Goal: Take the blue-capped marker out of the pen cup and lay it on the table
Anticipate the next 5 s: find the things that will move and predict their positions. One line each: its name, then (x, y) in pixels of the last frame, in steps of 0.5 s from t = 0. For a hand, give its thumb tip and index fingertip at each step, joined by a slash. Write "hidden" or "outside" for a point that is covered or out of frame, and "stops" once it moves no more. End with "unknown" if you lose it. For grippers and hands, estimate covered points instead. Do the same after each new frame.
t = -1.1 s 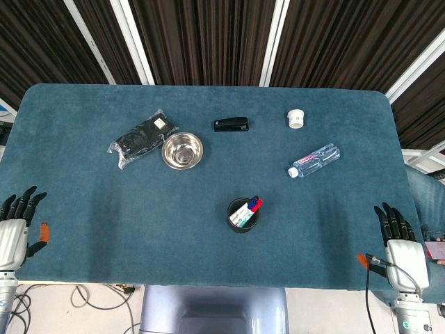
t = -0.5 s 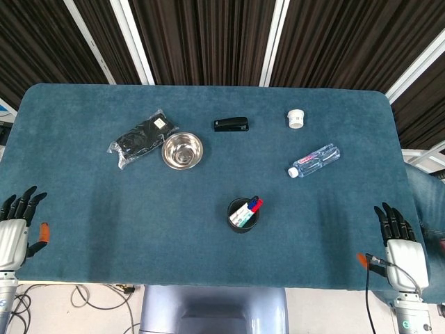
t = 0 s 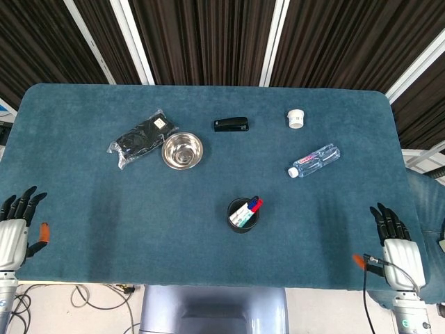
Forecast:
right robot hand: (354, 255)/(371, 207) (345, 247)/(350, 199) (312, 228)/(304, 186) (283, 218)/(271, 188) (263, 210)/(250, 187) (255, 212)/(246, 194) (254, 213)/(247, 199) stops

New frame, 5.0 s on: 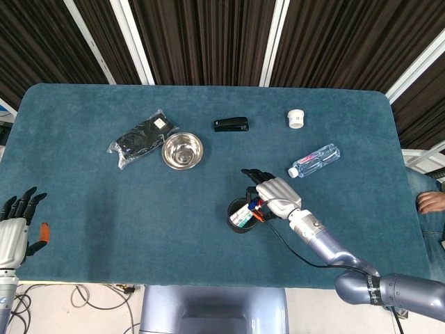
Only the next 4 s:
blue-capped white marker: (244, 212) (244, 210) (246, 206) (258, 183) (284, 173) (293, 189) (289, 193) (297, 214) (300, 214)
right robot hand: (253, 212)/(249, 200) (253, 210)/(250, 199) (254, 205)/(253, 195) (268, 182)/(267, 173) (294, 173)/(294, 164) (301, 187)/(300, 180) (291, 196)/(289, 186) (296, 207)/(288, 172) (316, 214)/(312, 170)

